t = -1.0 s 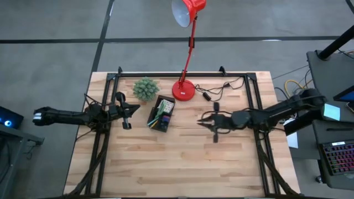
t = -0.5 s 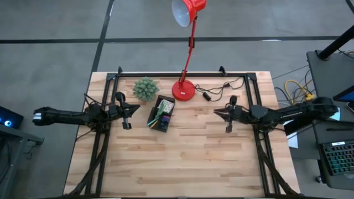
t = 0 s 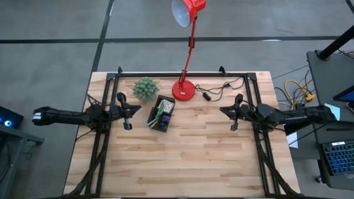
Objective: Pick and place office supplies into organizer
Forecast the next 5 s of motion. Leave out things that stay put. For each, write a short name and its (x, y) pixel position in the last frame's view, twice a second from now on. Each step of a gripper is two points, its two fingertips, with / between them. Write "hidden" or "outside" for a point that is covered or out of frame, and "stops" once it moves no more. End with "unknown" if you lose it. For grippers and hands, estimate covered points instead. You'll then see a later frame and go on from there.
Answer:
left gripper: (141, 106)/(141, 107) (142, 110)/(142, 111) (143, 116)/(143, 117) stops

